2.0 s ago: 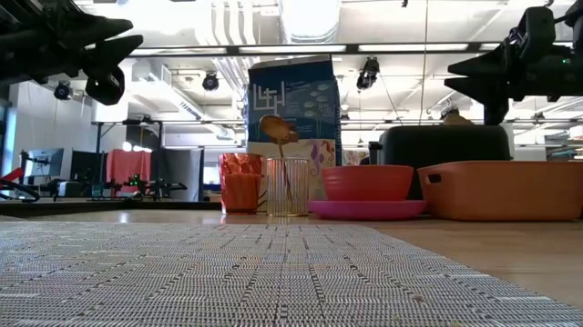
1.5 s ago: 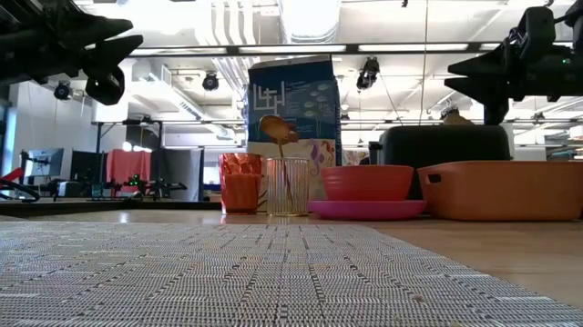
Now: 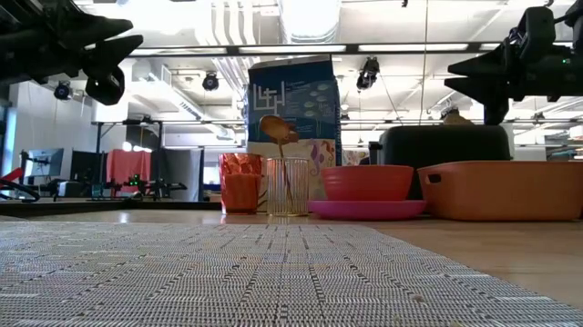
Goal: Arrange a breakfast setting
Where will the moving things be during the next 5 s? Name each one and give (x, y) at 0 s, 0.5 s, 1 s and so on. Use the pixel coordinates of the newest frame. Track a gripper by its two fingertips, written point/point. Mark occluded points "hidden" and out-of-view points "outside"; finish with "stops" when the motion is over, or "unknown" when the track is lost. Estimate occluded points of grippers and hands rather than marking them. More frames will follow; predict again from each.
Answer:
robot's left gripper: (141, 38)/(133, 27) (141, 38)/(133, 27) (141, 38)/(133, 27) (141, 38)/(133, 27) (140, 26)/(132, 15) (143, 18)/(135, 6) (167, 24)/(162, 13) (205, 34)/(201, 25) (259, 86)/(258, 79) (285, 106)/(284, 103) (312, 112)/(311, 112)

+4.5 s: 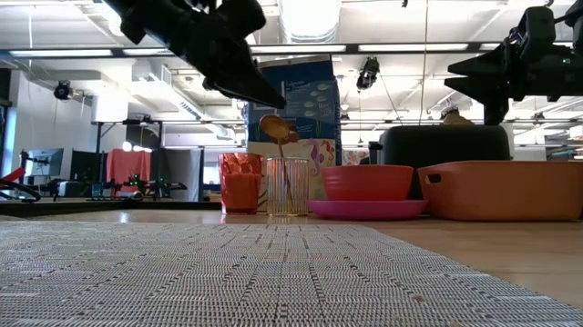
coral red bowl: (367, 187) (367, 187) (367, 187) (367, 187) (367, 187) (359, 186) (350, 185) (346, 172) (346, 142) (229, 146) (204, 160)
robot's left gripper: (285, 106)/(284, 103) (312, 112)/(311, 112) (349, 127)/(348, 131) (362, 155)/(363, 161) (358, 162)/(358, 170) (350, 169)/(348, 175) (345, 199)/(344, 203) (348, 185)/(348, 185) (347, 142)/(347, 142) (237, 144)/(237, 144) (196, 161)/(196, 161)

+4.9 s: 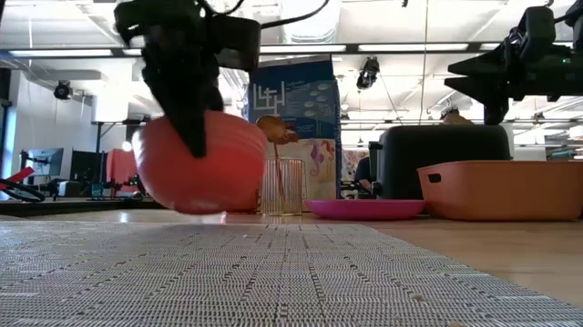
coral red bowl: (200, 162) (218, 155) (143, 147) (54, 146) (0, 150) (0, 150) (48, 138) (169, 124) (226, 153) (212, 174) (212, 174)
robot's left gripper: (199, 156)/(199, 156) (210, 145)/(210, 145) (122, 131)/(122, 131) outside outside outside outside (110, 111)/(105, 110) (180, 142)/(162, 141) (230, 30)/(193, 4) (352, 79)/(349, 79)

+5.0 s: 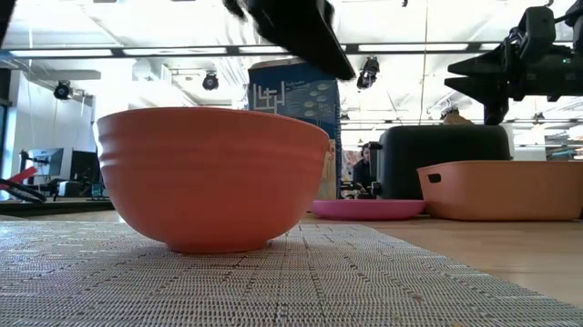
pink plate: (366, 209) (366, 209) (366, 209) (359, 206) (363, 197) (374, 175) (372, 133) (303, 113) (167, 144) (32, 175) (1, 167)
robot's left gripper: (352, 79)/(349, 79) (367, 179)/(368, 186) (367, 206)/(368, 213) (358, 211)/(358, 212) (369, 192)/(369, 192) (373, 172)/(373, 172) (379, 125)/(379, 125) (306, 79)/(305, 79) (114, 51)/(114, 51) outside outside

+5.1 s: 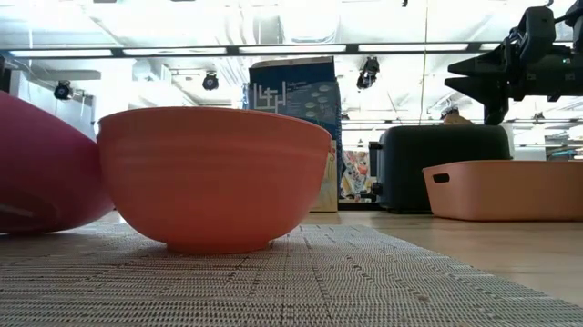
coral red bowl: (214, 174) (214, 174) (214, 174) (214, 174) (214, 174) (214, 174) (222, 173) (262, 172) (304, 185) (330, 186) (328, 186)
pink plate: (0, 163) (0, 189) (0, 209) (0, 225) (0, 225) (0, 225) (1, 226) (23, 227) (105, 220) (145, 216) (142, 216)
gray woven placemat: (228, 271) (228, 271) (228, 271) (228, 271) (228, 271) (228, 271) (240, 268) (281, 258) (263, 261) (277, 252) (275, 252)
robot's left gripper: outside outside outside (21, 100)/(21, 99) (133, 175)/(133, 175) (128, 202)/(128, 202) (134, 228)/(134, 228) (177, 240)/(177, 240) (232, 224)/(232, 224) (260, 219)/(260, 219) (256, 141)/(256, 141)

